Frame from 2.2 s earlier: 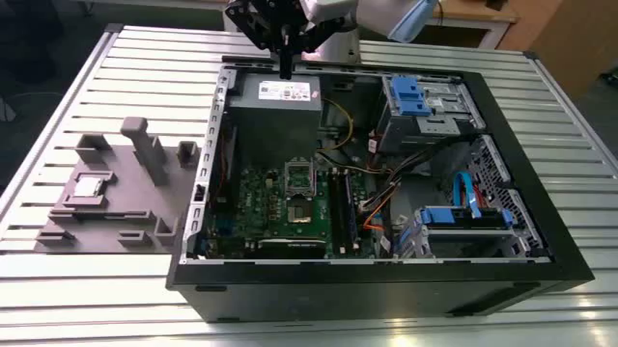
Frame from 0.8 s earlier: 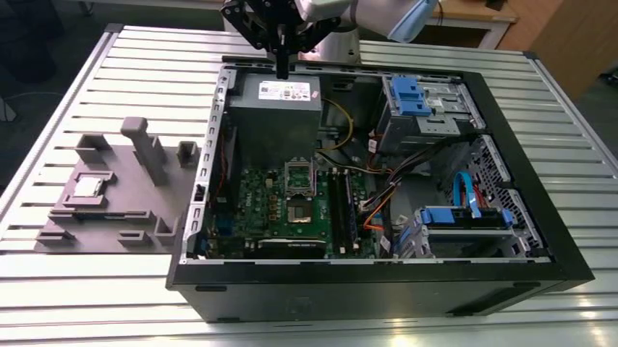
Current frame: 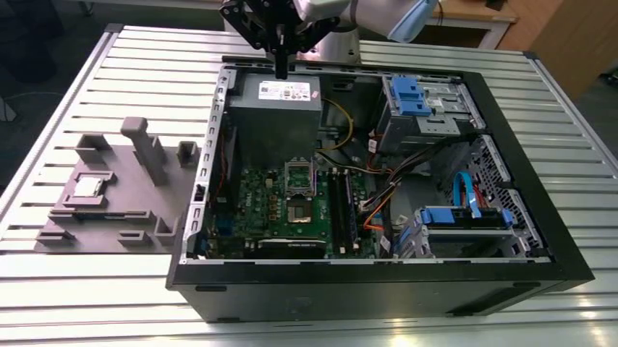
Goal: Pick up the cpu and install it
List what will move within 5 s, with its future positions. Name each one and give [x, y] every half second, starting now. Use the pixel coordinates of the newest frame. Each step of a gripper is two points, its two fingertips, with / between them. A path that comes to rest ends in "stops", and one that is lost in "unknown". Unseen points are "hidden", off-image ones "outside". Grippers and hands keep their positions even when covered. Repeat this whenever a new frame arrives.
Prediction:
gripper: [283, 79]/[283, 79] [280, 79]/[279, 79] [275, 80]/[275, 80] [274, 80]/[274, 79] [274, 80]/[274, 79] [273, 80]/[273, 80] [266, 80]/[266, 80] [255, 81]/[255, 81] [242, 82]/[241, 82] [228, 83]/[228, 83] [214, 84]/[214, 84]

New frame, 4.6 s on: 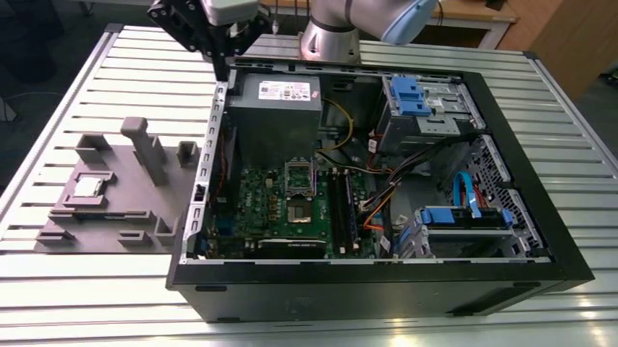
gripper: [225, 83]/[225, 83] [211, 84]/[211, 84] [198, 84]/[198, 84] [186, 85]/[186, 85] [177, 86]/[177, 86] [171, 87]/[171, 87] [168, 87]/[168, 87] [167, 87]/[167, 87] [167, 87]/[167, 87] [163, 88]/[163, 88] [161, 88]/[161, 88]

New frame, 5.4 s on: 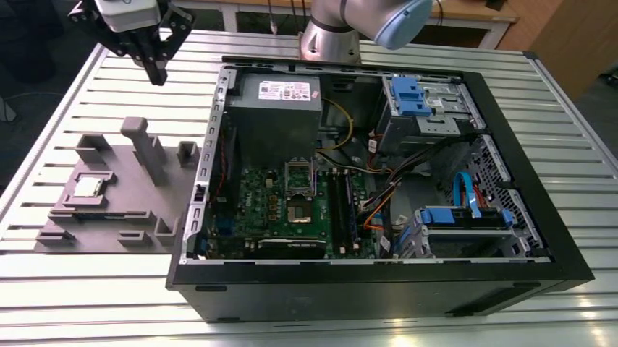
gripper: [161, 88]/[161, 88] [159, 89]/[159, 89] [156, 89]/[156, 89] [154, 90]/[154, 90] [153, 90]/[153, 90] [152, 90]/[152, 90] [151, 90]/[151, 90] [148, 90]/[148, 90] stops

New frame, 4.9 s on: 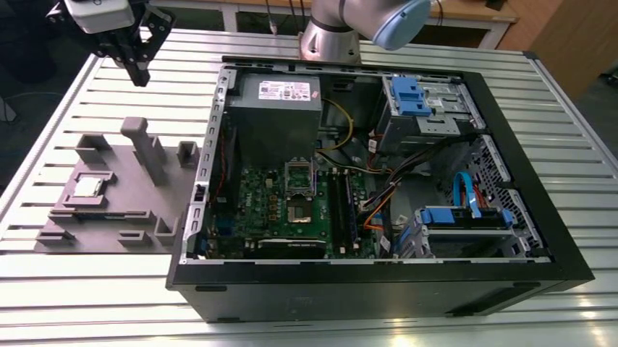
gripper: [144, 90]/[144, 90] [142, 90]/[142, 90] [137, 90]/[137, 90] [132, 91]/[131, 91] [126, 91]/[126, 91] [122, 92]/[122, 92] [117, 93]/[116, 93] [112, 94]/[112, 94] [108, 95]/[108, 95] [102, 98]/[102, 98] [93, 102]/[93, 102]

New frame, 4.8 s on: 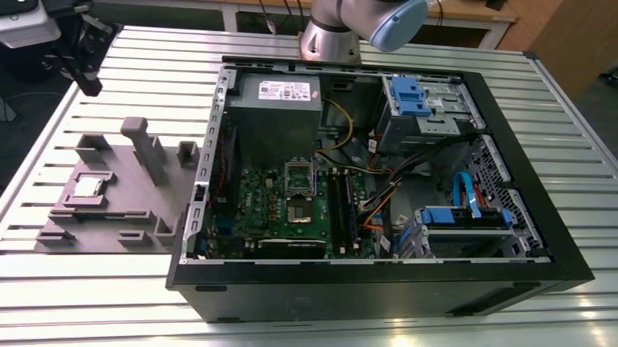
gripper: [97, 100]/[97, 100] [89, 104]/[88, 104] [84, 110]/[84, 110] [82, 116]/[82, 116] [79, 121]/[79, 121] [78, 126]/[78, 126] [77, 130]/[77, 130] stops

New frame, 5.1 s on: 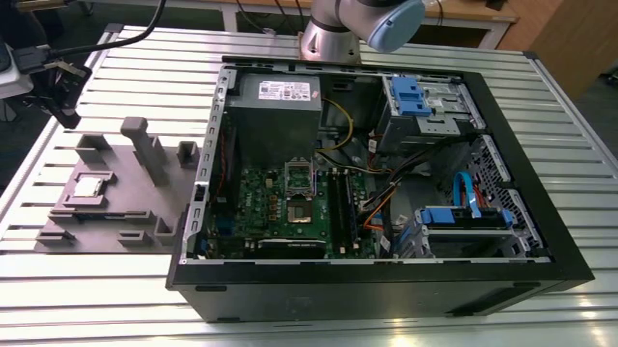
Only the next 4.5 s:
gripper: [76, 133]/[76, 133] [74, 137]/[74, 137] [73, 141]/[72, 141] [73, 146]/[73, 146] [73, 151]/[73, 151] [73, 155]/[72, 155] [72, 159]/[72, 159] [73, 164]/[72, 164] [74, 168]/[74, 168] [75, 172]/[75, 172]

